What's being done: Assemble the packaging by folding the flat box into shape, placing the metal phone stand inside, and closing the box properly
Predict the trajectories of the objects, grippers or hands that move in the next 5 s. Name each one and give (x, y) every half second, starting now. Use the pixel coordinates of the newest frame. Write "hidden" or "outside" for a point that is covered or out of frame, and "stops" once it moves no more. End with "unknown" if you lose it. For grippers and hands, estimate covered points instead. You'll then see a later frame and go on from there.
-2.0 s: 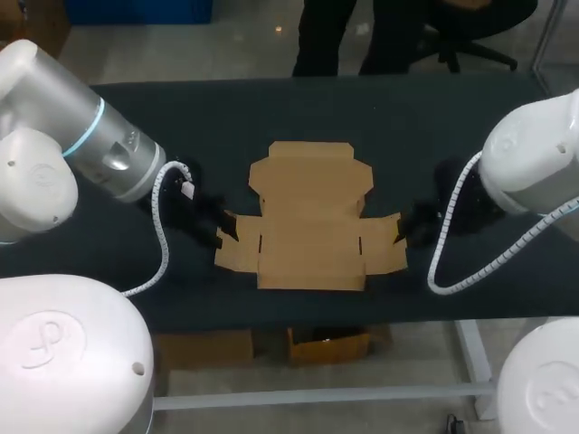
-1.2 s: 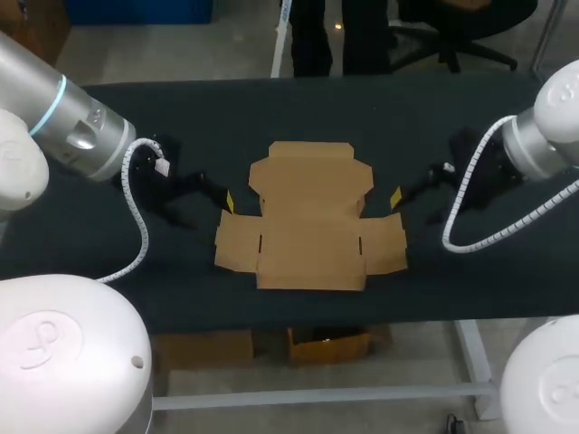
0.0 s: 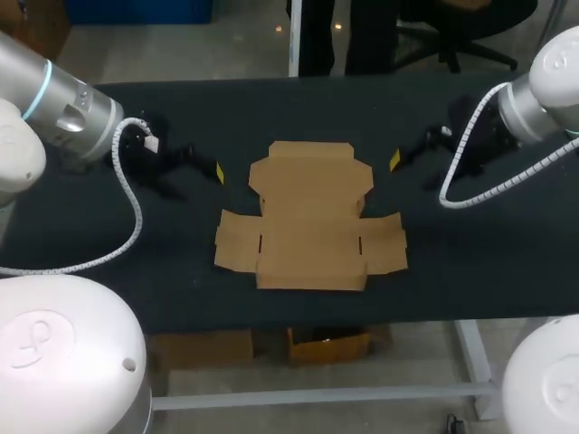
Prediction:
robot's left gripper: (199, 186) (201, 163) (203, 154) (206, 152) (206, 145) (209, 139) (214, 138) (213, 138) (211, 139) (207, 139) (204, 140)
robot's right gripper: (415, 177) (404, 167) (401, 166) (399, 163) (390, 161) (383, 172) (380, 176) (380, 181) (377, 182) (370, 183) (365, 182)

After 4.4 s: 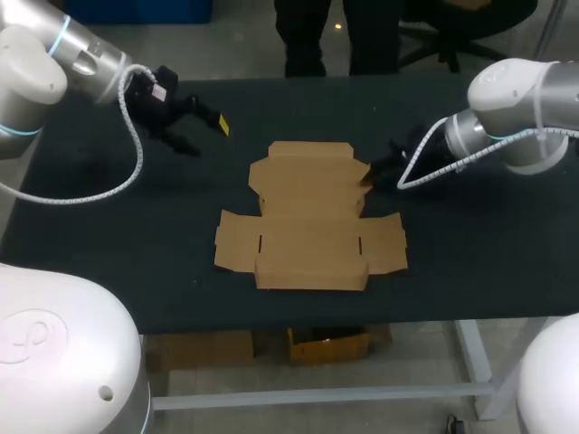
brown cardboard box: (311, 220) (309, 218) (309, 218) (310, 218) (310, 218) (307, 217) (308, 212) (312, 203) (314, 193) (314, 193) (310, 183)
robot's right gripper: (372, 183) (366, 182) (366, 181) (369, 181) (367, 180) (358, 179) (359, 171) (366, 158) (370, 147) (371, 147) (369, 139)

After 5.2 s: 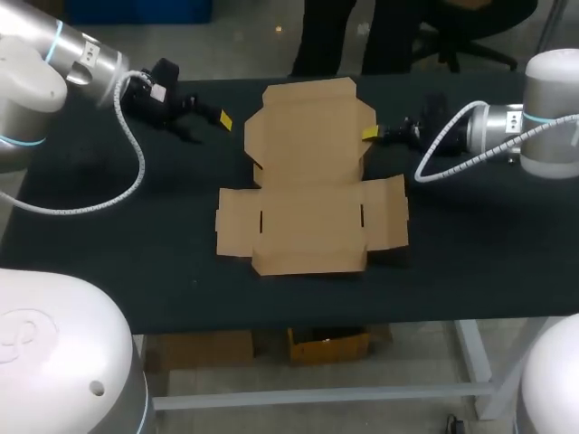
brown cardboard box: (310, 182) (308, 176) (306, 171) (301, 167) (297, 162) (293, 158) (292, 156) (291, 155) (291, 153) (288, 149) (288, 142)
robot's left gripper: (212, 130) (216, 127) (225, 121) (235, 115) (249, 112) (257, 111) (264, 108) (265, 106) (265, 105) (263, 105) (260, 95)
robot's right gripper: (370, 137) (369, 132) (368, 128) (363, 124) (360, 121) (357, 119) (355, 116) (354, 115) (355, 115) (360, 114) (386, 120)

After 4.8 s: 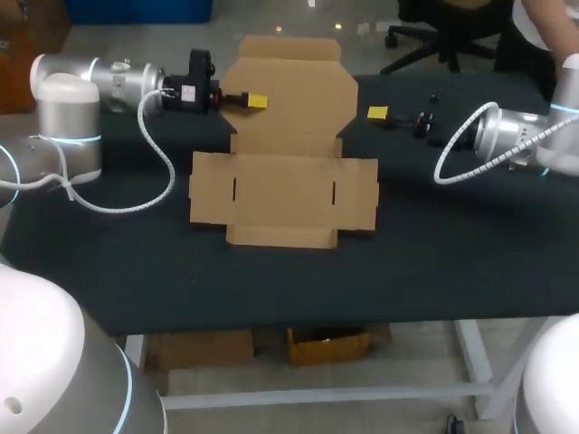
brown cardboard box: (286, 147) (290, 133) (297, 123) (297, 121) (297, 121) (298, 119) (299, 115) stops
robot's left gripper: (260, 100) (263, 86) (268, 77) (269, 76) (269, 76) (269, 73) (272, 68) (274, 67) (274, 69) (275, 70) (275, 74)
robot's right gripper: (375, 117) (401, 128) (420, 150) (426, 165) (425, 165) (433, 173) (443, 188) (443, 215) (432, 232) (415, 237) (409, 236)

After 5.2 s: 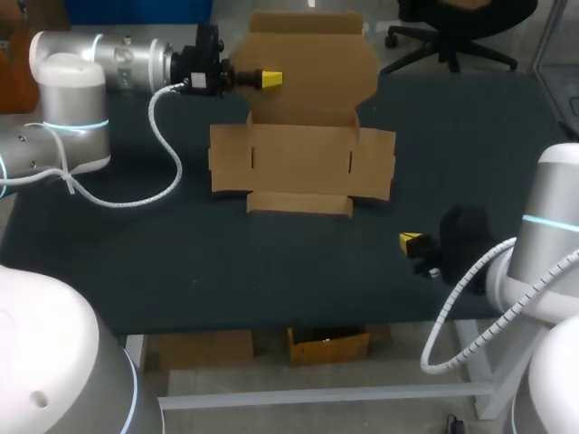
robot's left gripper: (274, 75) (273, 83) (270, 89) stops
robot's right gripper: (410, 240) (407, 242) (398, 241) (385, 239) (378, 238) (366, 236) (345, 236) (326, 232) (317, 230) (313, 223) (308, 221)

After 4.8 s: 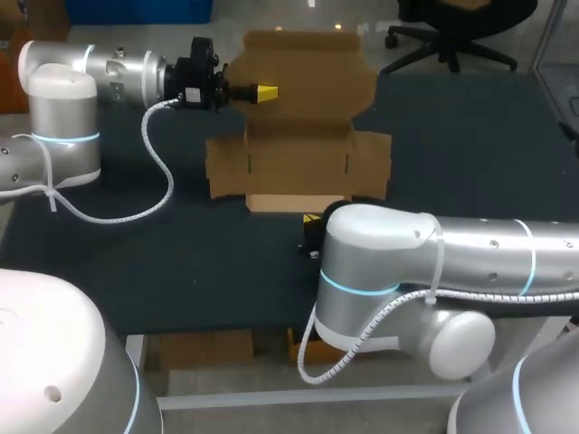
brown cardboard box: (299, 125) (299, 125) (299, 125) (299, 125) (299, 125) (299, 125) (299, 125) (299, 125) (299, 129) (299, 134) (299, 139)
robot's left gripper: (270, 90) (270, 90) (270, 90) (270, 90) (270, 90) (270, 90) (270, 90) (270, 90) (270, 99) (268, 108) (266, 117)
robot's right gripper: (312, 222) (301, 212) (306, 211) (306, 213) (306, 210) stops

